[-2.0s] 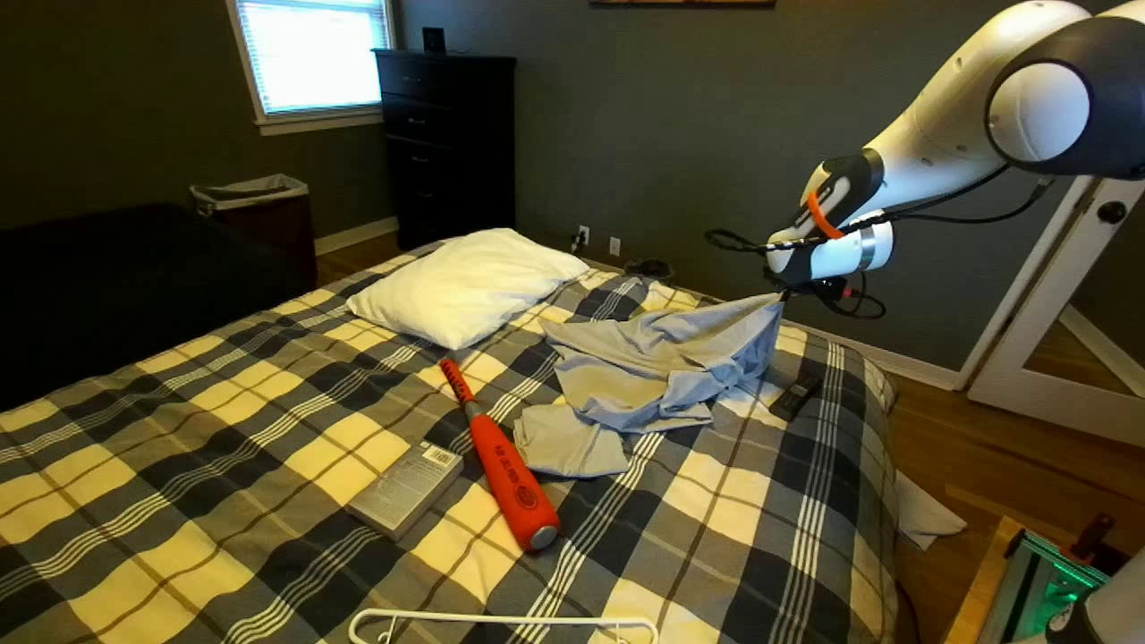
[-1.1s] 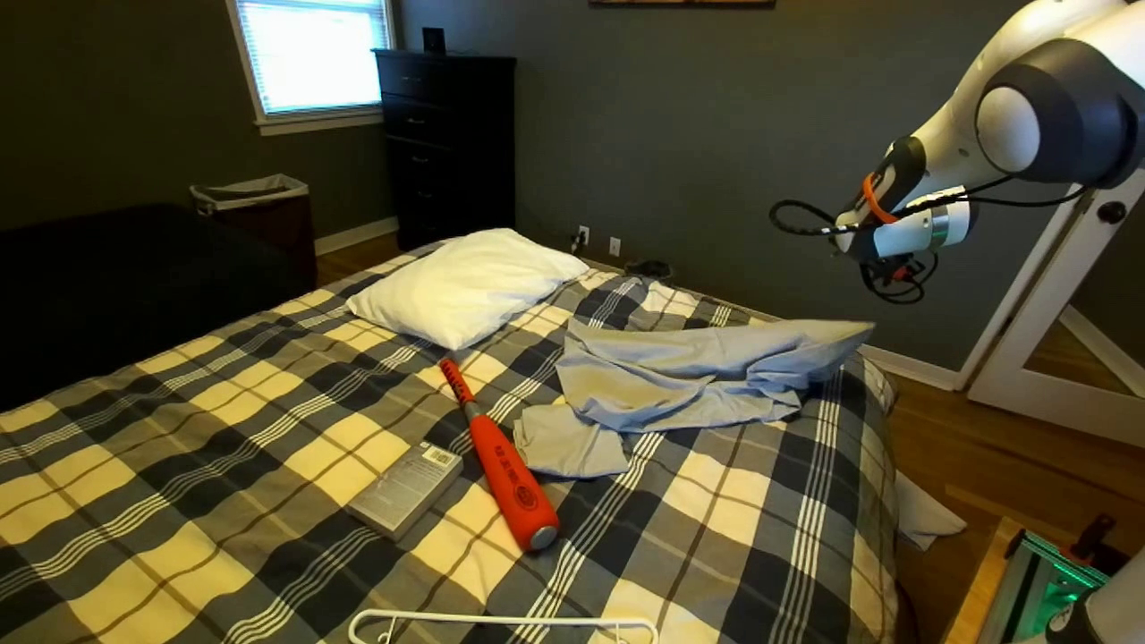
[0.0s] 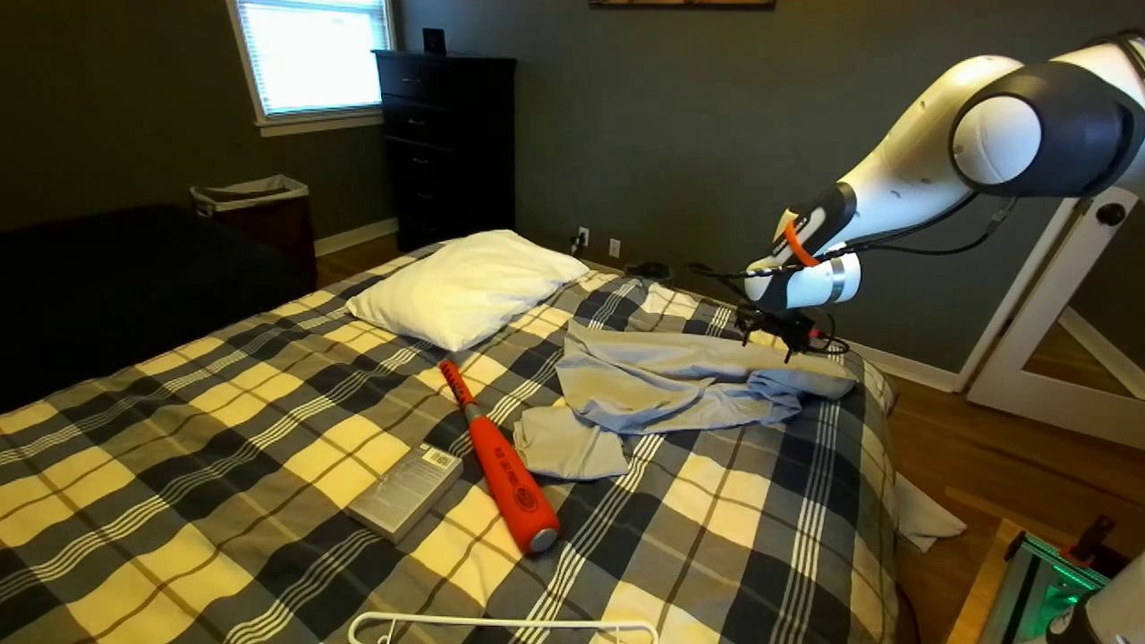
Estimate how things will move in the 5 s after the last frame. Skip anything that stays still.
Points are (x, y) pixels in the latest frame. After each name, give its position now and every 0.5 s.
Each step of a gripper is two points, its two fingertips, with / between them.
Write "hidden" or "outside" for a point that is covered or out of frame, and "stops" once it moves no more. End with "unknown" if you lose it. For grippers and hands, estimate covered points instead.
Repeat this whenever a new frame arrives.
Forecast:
gripper: (786, 358)/(747, 343) (805, 369)/(763, 359) (768, 366)/(732, 357) (742, 375)/(729, 372) (748, 361)/(722, 354) (757, 361)/(719, 352) (781, 370)/(741, 363) (780, 383)/(753, 378) (768, 387)/(761, 386) (776, 382)/(748, 378) (775, 379)/(746, 374)

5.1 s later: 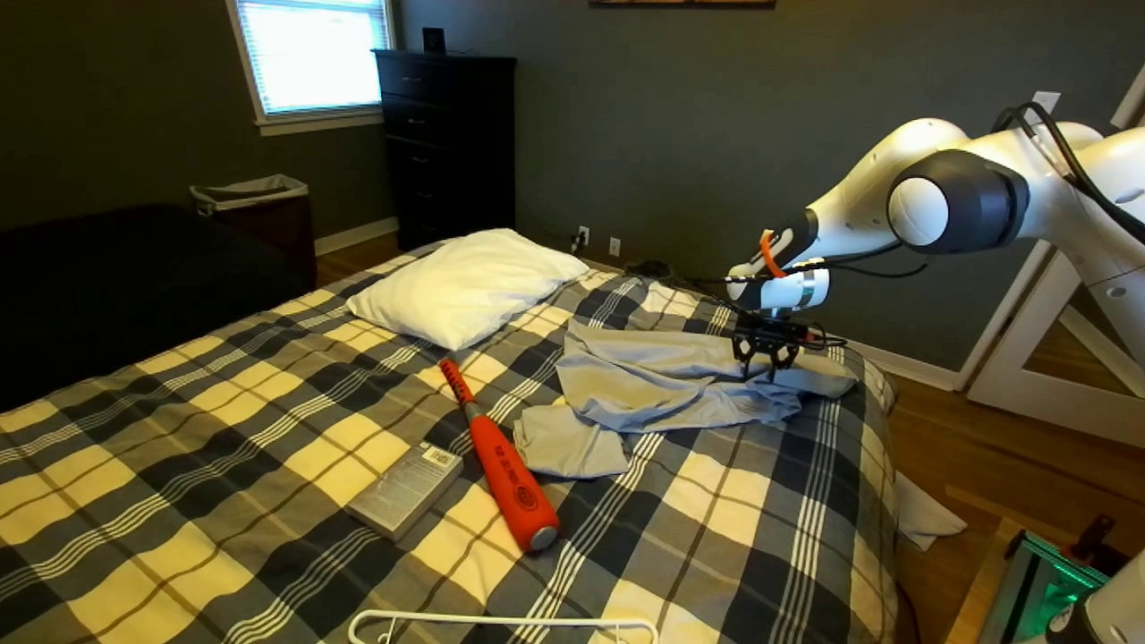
gripper: (773, 380)/(748, 375) (762, 380)/(760, 380) (807, 377)/(807, 377) (851, 359)/(850, 359) (863, 372)/(862, 372) (890, 389)/(887, 388) (908, 382)/(875, 373) (837, 346)/(795, 339) (758, 361)/(722, 362) (725, 368)/(695, 382) (690, 375)/(669, 401)

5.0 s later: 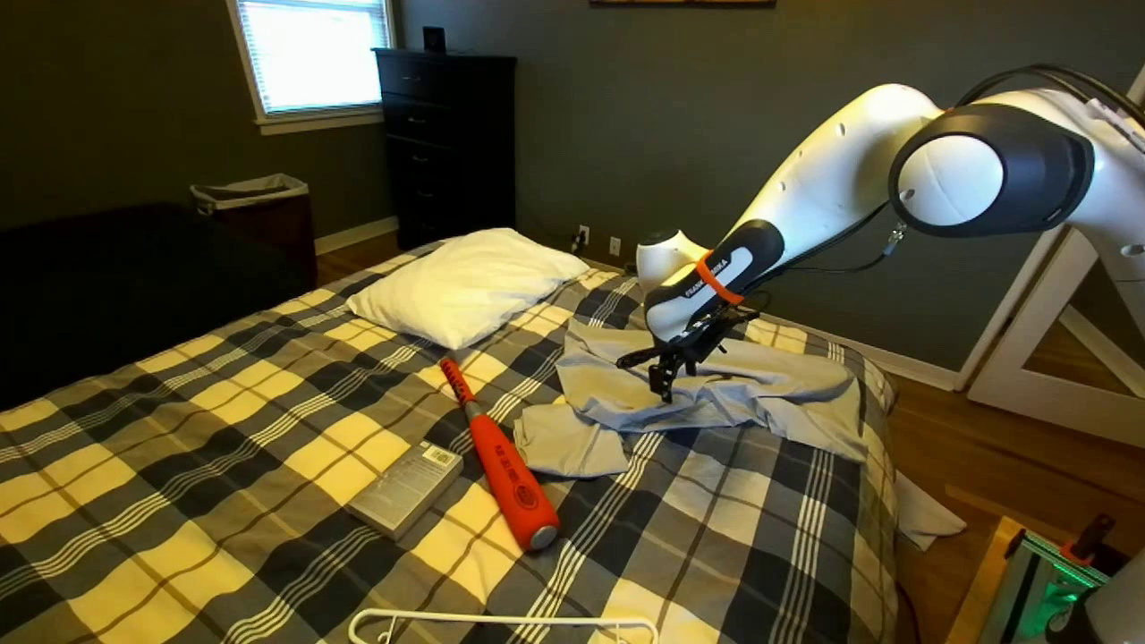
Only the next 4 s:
light blue-grey cloth: (691, 394) (691, 394) (691, 394) (691, 394) (691, 394) (690, 394) (685, 399) (674, 407) (666, 410)
gripper: (690, 375)/(669, 401) (686, 376)/(665, 403) (655, 379)/(634, 406) (623, 385)/(602, 415) (613, 394)/(602, 414) (596, 407)/(595, 409) (554, 407)/(554, 408) (489, 427)/(489, 428) (516, 404)/(511, 424)

